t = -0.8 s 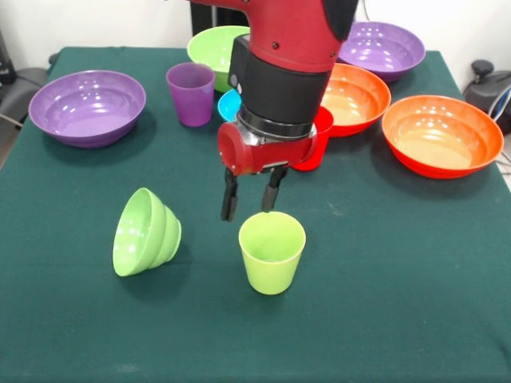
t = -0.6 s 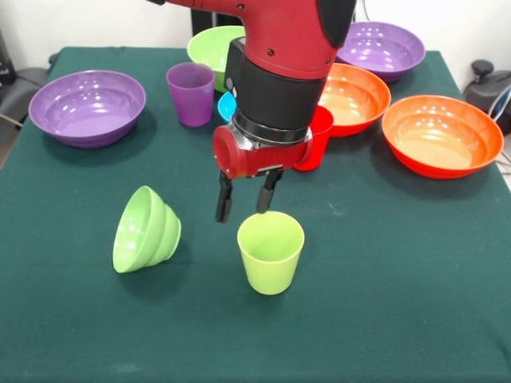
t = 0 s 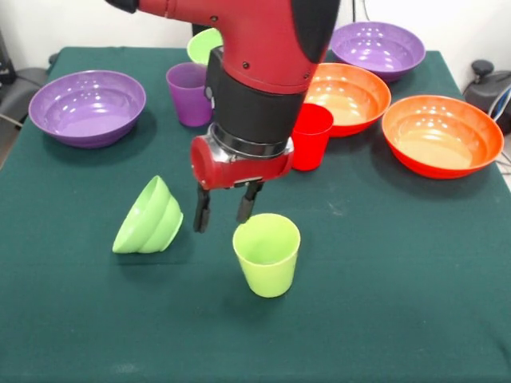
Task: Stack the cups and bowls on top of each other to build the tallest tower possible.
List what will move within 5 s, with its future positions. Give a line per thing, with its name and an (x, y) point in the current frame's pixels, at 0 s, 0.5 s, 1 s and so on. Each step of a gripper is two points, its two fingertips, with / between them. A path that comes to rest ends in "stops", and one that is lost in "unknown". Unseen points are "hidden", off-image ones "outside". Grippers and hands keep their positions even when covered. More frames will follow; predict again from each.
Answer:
small green ridged bowl: (149, 218) (152, 208) (157, 204) (158, 203) (158, 203) (158, 203) (158, 203) (158, 203) (164, 197) stops
gripper: (242, 222)/(211, 228) (229, 223)/(197, 229) (234, 211)/(202, 217) (247, 177)/(213, 182) (227, 153)/(191, 156) (164, 153)/(127, 155) (118, 168)/(82, 168) (140, 188)/(108, 190) (177, 200)/(149, 204) (180, 201)/(152, 205) (175, 197)/(146, 201)

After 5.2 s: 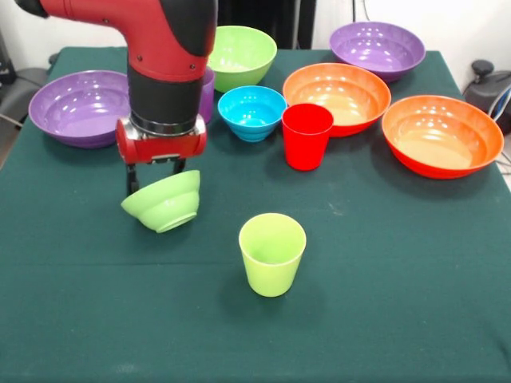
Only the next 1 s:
gripper: (173, 195)/(143, 199) (161, 175)/(129, 178) (172, 173)/(139, 176)

